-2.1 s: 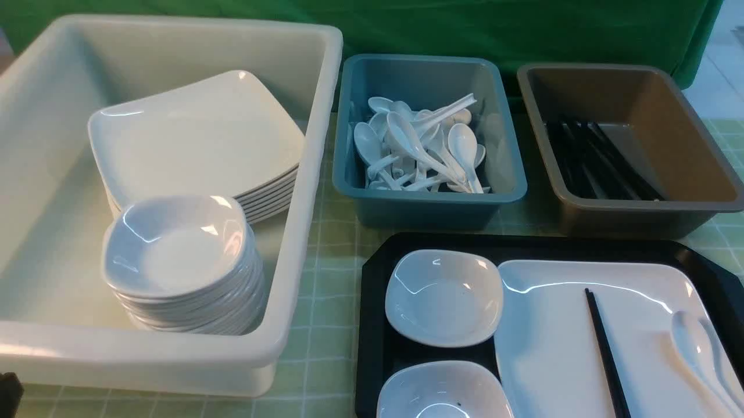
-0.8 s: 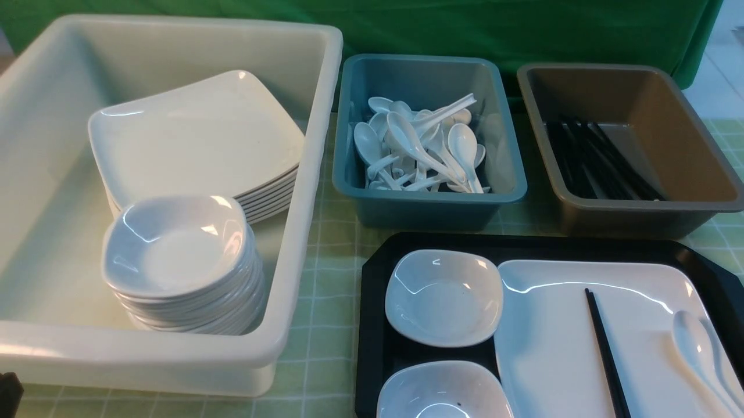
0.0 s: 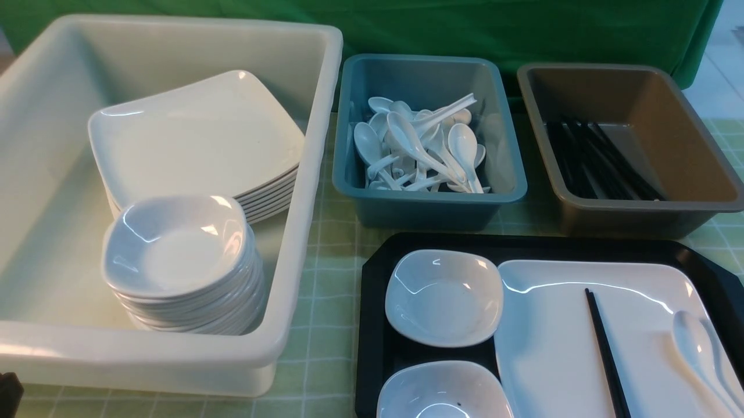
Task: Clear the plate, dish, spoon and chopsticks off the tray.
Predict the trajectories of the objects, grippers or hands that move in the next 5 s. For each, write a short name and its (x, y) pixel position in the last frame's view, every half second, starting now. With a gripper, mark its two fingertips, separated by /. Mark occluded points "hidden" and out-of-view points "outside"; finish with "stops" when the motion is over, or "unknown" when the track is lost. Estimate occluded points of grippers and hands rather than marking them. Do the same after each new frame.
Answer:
white soup spoon: (706, 360) (706, 360) (706, 360) (706, 360) (705, 360) (704, 360) (703, 361) (702, 362) (706, 333) (619, 194) (495, 135)
robot's right gripper: outside outside outside (723, 415)/outside (714, 399)/outside (707, 408)/(742, 398) (699, 406)/(733, 395) (701, 410)/(724, 402) (712, 408)/(721, 405) (615, 206)/(624, 204) (435, 107)/(450, 102)

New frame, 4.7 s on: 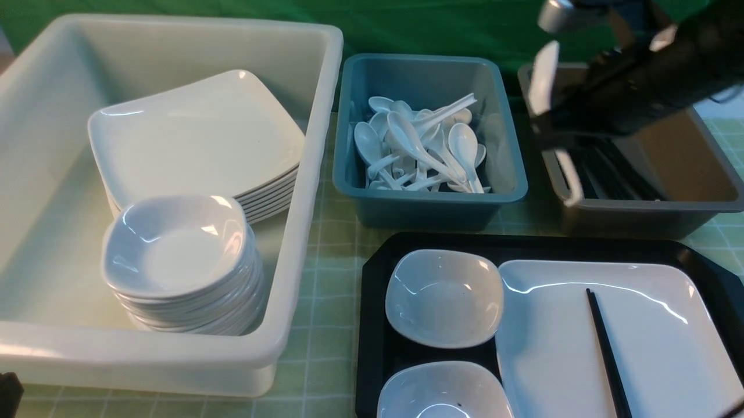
white soup spoon: (553, 121) (466, 143) (437, 150) stops
black chopsticks: (608, 361) (608, 361) (608, 361) (608, 361) (608, 361) (608, 361) (642, 346) (659, 149) (606, 131) (599, 155) (601, 159)
robot's right gripper: (535, 143)/(542, 140) (435, 111)/(458, 102) (591, 56)/(592, 56) (666, 414)/(701, 408) (608, 411)/(643, 407) outside outside (666, 171)/(677, 169) (599, 113)/(611, 111) (666, 117)/(672, 115) outside

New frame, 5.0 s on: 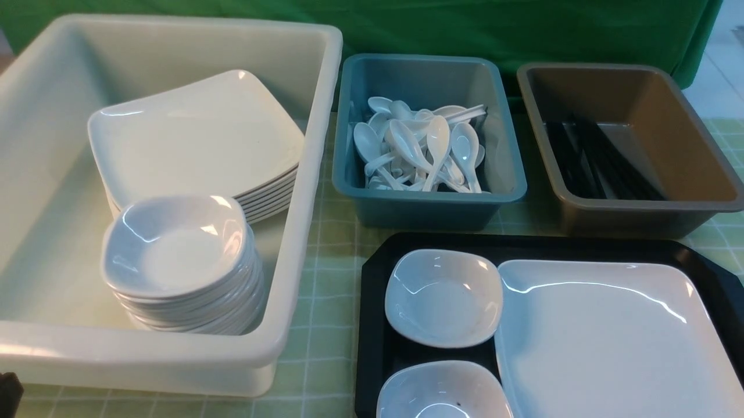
robot's left gripper: (4, 382)/(6, 382) outside/(0, 382) (43, 368)/(43, 367) (61, 358)/(61, 358) (91, 355)/(92, 354) (187, 314)/(188, 314) (359, 327)/(368, 329) (388, 266)/(424, 281) (395, 246)/(425, 262) (400, 259)/(427, 276) (407, 274)/(434, 290)

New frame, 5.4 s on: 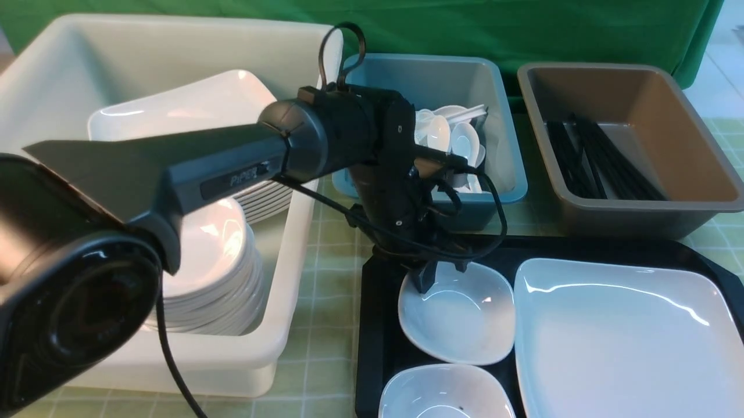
small white dish: (457, 312) (437, 219) (323, 142) (175, 207) (162, 221) (168, 232) (173, 242) (173, 242) (173, 242) hidden hidden
small white dish with dark speck: (448, 413) (448, 413) (448, 413) (448, 413) (448, 413) (448, 413) (448, 413) (448, 413) (448, 413) (450, 413) (458, 374)
robot's left gripper: (417, 278)/(424, 281) (419, 219)/(421, 219) (219, 63)/(222, 63) (135, 185)/(137, 185) (123, 176)/(126, 177) (99, 136)/(134, 146) (175, 144)/(182, 144) (408, 330)/(413, 334) (441, 340)/(457, 373) (443, 362)/(455, 390) (452, 362)/(453, 365)

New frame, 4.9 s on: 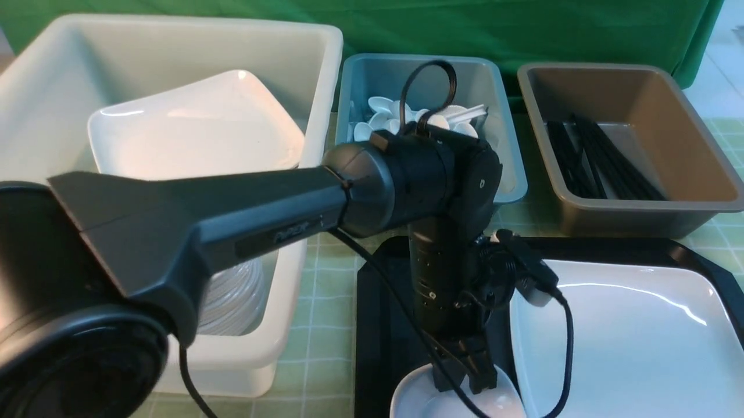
small white dish with dark speck: (458, 412) (458, 221) (158, 114) (161, 218) (166, 232) (173, 237) stops
robot's left gripper: (450, 376)/(452, 380) (414, 158)/(416, 160) (95, 106)/(97, 105) (101, 209)/(105, 207) (78, 219)/(116, 208) (114, 155)/(146, 140) (373, 274)/(375, 274) (426, 300)/(455, 300) (391, 257)/(415, 263) (435, 240)/(435, 240) (499, 311)/(518, 312)

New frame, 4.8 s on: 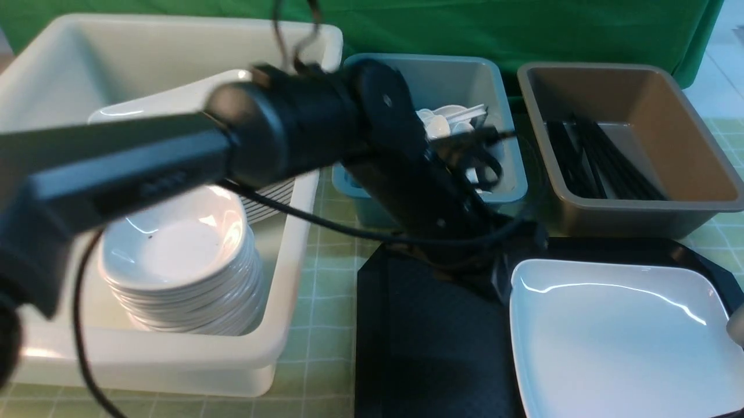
large white square plate: (632, 356) (632, 356) (639, 352) (625, 280) (467, 54) (253, 60) (146, 94) (174, 118) (184, 132) (191, 137) (194, 138)
robot's left gripper: (500, 291)/(505, 291) (494, 331)/(526, 329) (525, 336)/(544, 333) (544, 241)/(546, 240) outside (8, 26)/(9, 24) (52, 101)/(53, 100) (84, 117)/(85, 115) (90, 146)/(103, 133) (42, 52)/(70, 25) outside
robot's right gripper: outside outside outside outside outside outside (734, 402)/outside (733, 388)/outside (733, 381)/outside outside outside

